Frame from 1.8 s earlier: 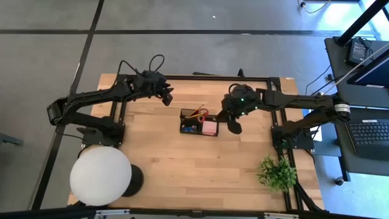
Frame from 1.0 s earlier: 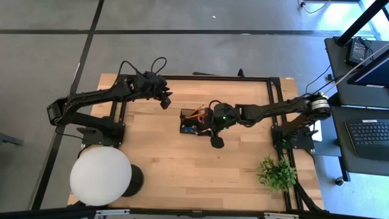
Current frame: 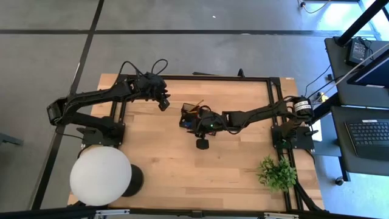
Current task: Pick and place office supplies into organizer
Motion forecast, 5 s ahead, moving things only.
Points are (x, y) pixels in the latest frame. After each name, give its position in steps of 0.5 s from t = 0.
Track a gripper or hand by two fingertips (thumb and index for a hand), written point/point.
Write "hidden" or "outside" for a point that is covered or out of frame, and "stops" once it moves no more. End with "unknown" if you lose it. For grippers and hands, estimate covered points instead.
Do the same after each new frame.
robot's right gripper: (187, 131)/(187, 128) (193, 127)/(193, 124) (193, 123)/(193, 120) (191, 125)/(191, 122) (191, 126)/(192, 123) (192, 124)/(192, 121) (192, 126)/(193, 119) (192, 128)/(193, 120) (192, 128)/(193, 120) (193, 123)/(193, 114) (187, 124)/(188, 115)

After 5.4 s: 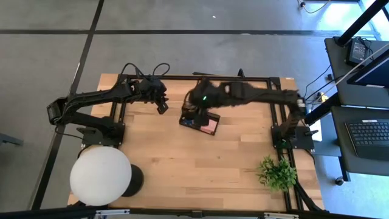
human hand: outside outside outside outside outside (162, 215)/(170, 210) (165, 214)/(172, 209) (164, 202)/(169, 194) (163, 192)/(165, 182) (158, 192)/(157, 184) (153, 196)/(152, 190)
robot's left gripper: (166, 96)/(168, 99) (167, 93)/(169, 97) (160, 79)/(164, 81) (156, 76)/(159, 76) (168, 70)/(170, 69) (166, 68)/(168, 66) (169, 69)/(170, 67) (156, 60)/(156, 57) (154, 72)/(153, 69) (147, 74)/(147, 71) (143, 76)/(143, 73)
robot's right gripper: (190, 110)/(191, 100) (215, 94)/(219, 85) (224, 84)/(229, 76) (227, 80)/(232, 72) (231, 76)/(236, 67) (235, 69)/(241, 62) (236, 67)/(242, 60) (235, 64)/(242, 57) (238, 61)/(245, 54) (241, 58)/(248, 51) (241, 57)/(248, 51)

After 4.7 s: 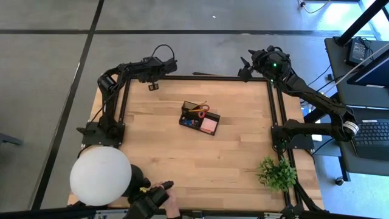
human hand: (156, 192)/(153, 185) (152, 200)/(151, 193) (152, 201)/(151, 194) (150, 201)/(149, 192) (150, 201)/(148, 193) (150, 203)/(148, 196) (148, 203)/(146, 196) (144, 200)/(143, 192) (144, 199)/(144, 191) (145, 198)/(145, 190) outside
robot's left gripper: (146, 75)/(145, 72) (141, 73)/(141, 71) (142, 72)/(142, 69) (138, 70)/(138, 68) (136, 72)/(137, 69) (137, 77)/(138, 74) (136, 84)/(136, 81) (133, 85)/(132, 82) (133, 84)/(133, 81) (138, 85)/(138, 82) (149, 81)/(150, 79)
robot's right gripper: (241, 57)/(248, 51) (241, 57)/(248, 50) (239, 55)/(247, 49) (237, 49)/(245, 43) (237, 49)/(244, 43) (237, 49)/(244, 44) (237, 49)/(244, 44) (237, 49)/(244, 44) (236, 51)/(244, 45) (236, 54)/(243, 48) (232, 58)/(238, 52)

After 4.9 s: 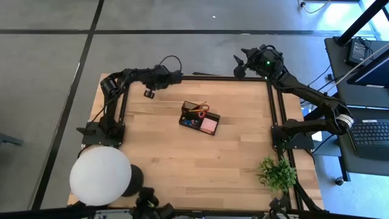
robot's left gripper: (146, 82)/(147, 79) (153, 68)/(156, 67) (147, 57)/(150, 57) (144, 68)/(147, 68) (154, 76)/(157, 76) (143, 72)/(146, 72) (134, 74)/(137, 74) (141, 79)/(144, 78) (143, 70)/(146, 69) (138, 78)/(140, 76) (129, 82)/(132, 80)
robot's right gripper: (234, 55)/(241, 49) (231, 61)/(236, 54) (230, 63)/(235, 57) (229, 65)/(235, 57) (229, 67)/(234, 60) (229, 69)/(234, 62) (228, 69)/(233, 62) (226, 68)/(231, 61) (226, 66)/(231, 59) stops

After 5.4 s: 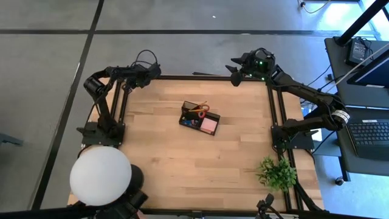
white globe lamp with black base: (105, 176) (105, 175) (104, 174) (104, 173) (104, 173) (104, 171) (104, 169) stops
human hand: (134, 216)/(138, 210) (133, 213)/(138, 207) (132, 210)/(137, 203) (131, 208)/(138, 201) (131, 207)/(138, 200) (131, 206)/(137, 198) (129, 205)/(134, 198) (126, 204)/(132, 198) outside outside outside
robot's left gripper: (130, 82)/(132, 80) (134, 80)/(136, 78) (134, 80)/(135, 78) (133, 80)/(135, 78) (133, 79)/(135, 77) (136, 76)/(138, 74) (135, 76)/(137, 74) (134, 75)/(137, 74) (136, 75)/(138, 75) (135, 79)/(137, 79) (132, 79)/(135, 79)

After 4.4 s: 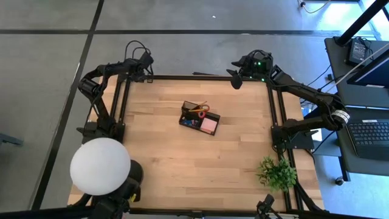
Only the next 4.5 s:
robot's left gripper: (134, 79)/(137, 79) (132, 79)/(134, 79) (132, 82)/(134, 82) (133, 83)/(135, 84) (139, 84)/(141, 85) (149, 90)/(151, 90) (156, 103)/(158, 104) (162, 116)/(164, 117) stops

